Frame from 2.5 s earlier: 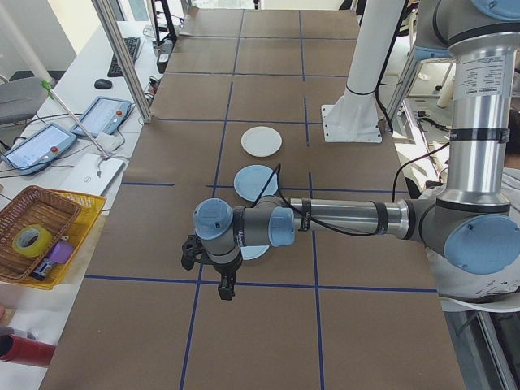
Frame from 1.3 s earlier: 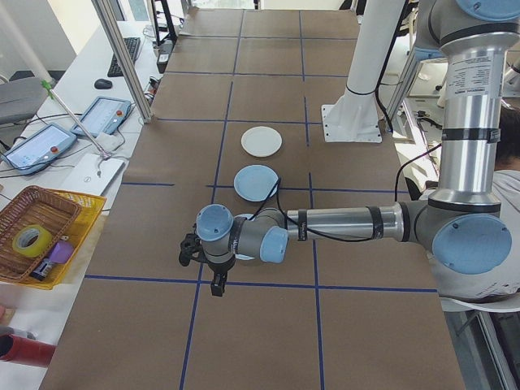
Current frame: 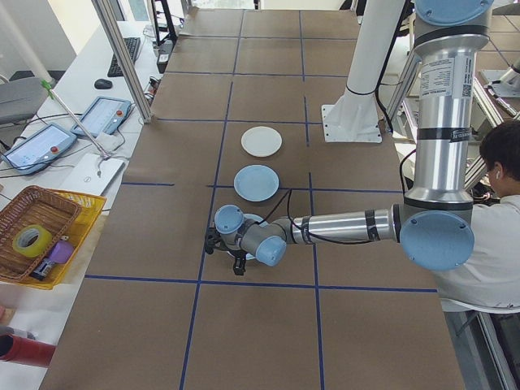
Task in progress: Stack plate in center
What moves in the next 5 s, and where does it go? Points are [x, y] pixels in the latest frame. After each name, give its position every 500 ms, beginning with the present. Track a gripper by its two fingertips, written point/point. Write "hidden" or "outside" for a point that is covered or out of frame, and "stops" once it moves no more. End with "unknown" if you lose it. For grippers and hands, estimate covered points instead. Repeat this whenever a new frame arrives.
light blue plate: [249, 236] [250, 234] [252, 231] [254, 227] [255, 204] [256, 184] stops
robot gripper: [239, 275]/[240, 270] [240, 270]/[242, 266] [241, 266]/[243, 263] [242, 261]/[244, 258] [239, 243]/[241, 240] [238, 224]/[241, 221] [248, 205]/[250, 202] [247, 204]/[250, 200] [248, 192]/[251, 187] [249, 177]/[252, 172] [250, 161]/[253, 156]

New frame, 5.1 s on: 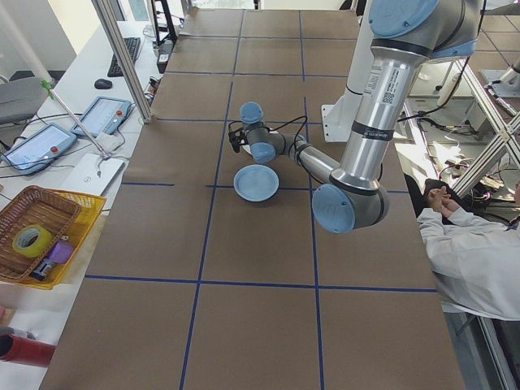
white plate: [262, 141] [262, 141] [262, 140] [261, 133] [260, 132] [258, 151] [257, 171] [256, 180] stops
robot gripper: [250, 158]/[253, 154] [257, 158]/[259, 155] [258, 156]/[259, 154] [252, 154]/[254, 152] [247, 157]/[249, 155] [245, 175]/[246, 173] [242, 193]/[244, 191] [241, 201]/[243, 197] [234, 214]/[237, 209] [222, 240]/[225, 235] [210, 265]/[213, 260]

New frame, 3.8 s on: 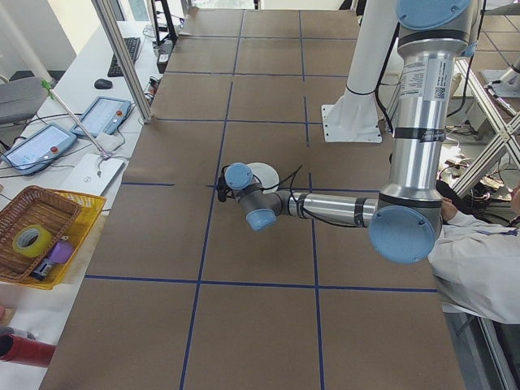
robot gripper: [240, 202]/[243, 197] [228, 227]/[231, 222] [216, 252]/[219, 247] [205, 277]/[207, 272] [203, 295]/[206, 291] [205, 294]/[207, 289] stops

